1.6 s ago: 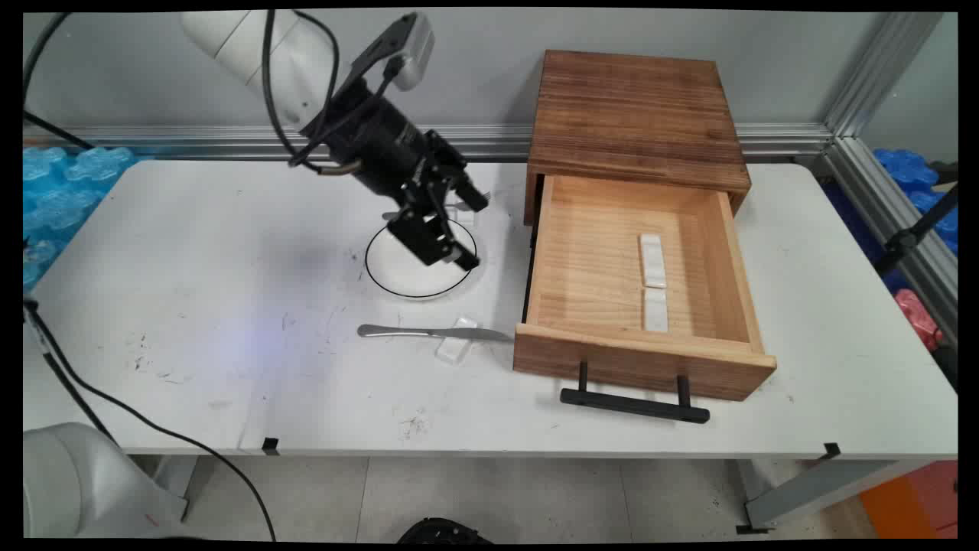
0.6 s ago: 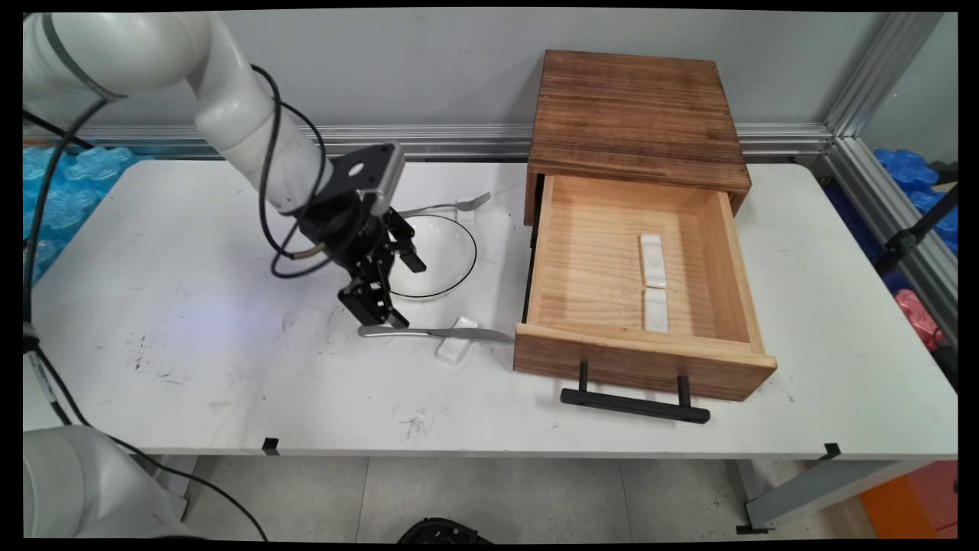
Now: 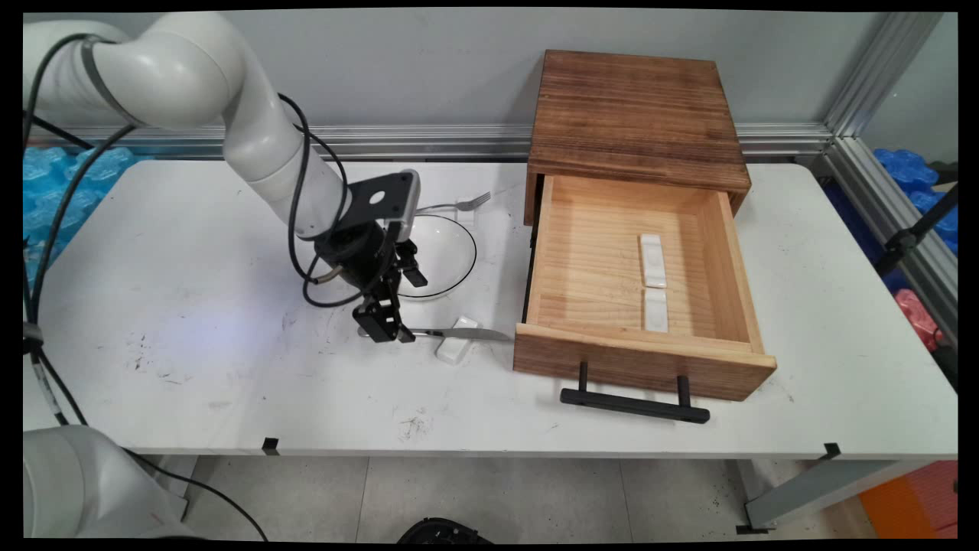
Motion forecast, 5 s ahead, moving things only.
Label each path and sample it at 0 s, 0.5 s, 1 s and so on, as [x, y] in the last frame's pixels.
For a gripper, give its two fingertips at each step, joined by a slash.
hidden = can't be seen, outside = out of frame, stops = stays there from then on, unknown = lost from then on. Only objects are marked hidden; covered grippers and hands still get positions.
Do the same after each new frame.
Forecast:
black robot gripper: [408, 338]/[422, 283] [412, 343]/[424, 288] [416, 348]/[426, 293] [419, 353]/[428, 297] [421, 355]/[430, 302] [422, 355]/[431, 310] [424, 355]/[433, 317] [426, 344]/[430, 329] [425, 344]/[429, 332] [428, 339]/[431, 326] [426, 326]/[429, 314]

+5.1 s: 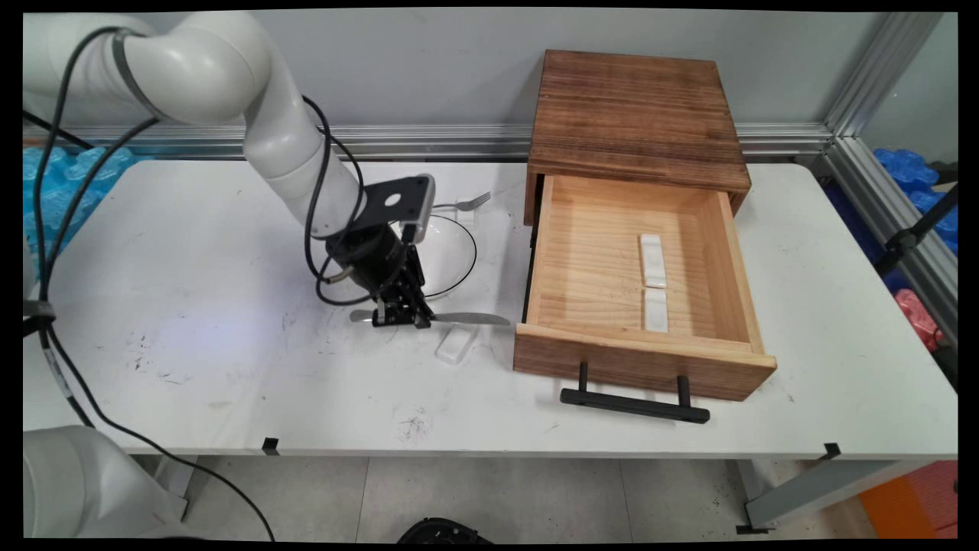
silver table knife: [430, 317] [432, 296] [455, 272] [511, 246] [573, 239] [626, 246] [640, 268] [644, 279] [644, 289] [642, 295] [640, 300]
black robot gripper: [425, 324]/[428, 312] [428, 304]/[431, 292] [448, 279]/[451, 267] [501, 255]/[504, 241] [562, 249]/[564, 235] [613, 255]/[615, 242] [628, 275]/[628, 263] [632, 287]/[632, 275] [632, 297]/[632, 285] [631, 301]/[631, 290] [630, 307]/[630, 296]

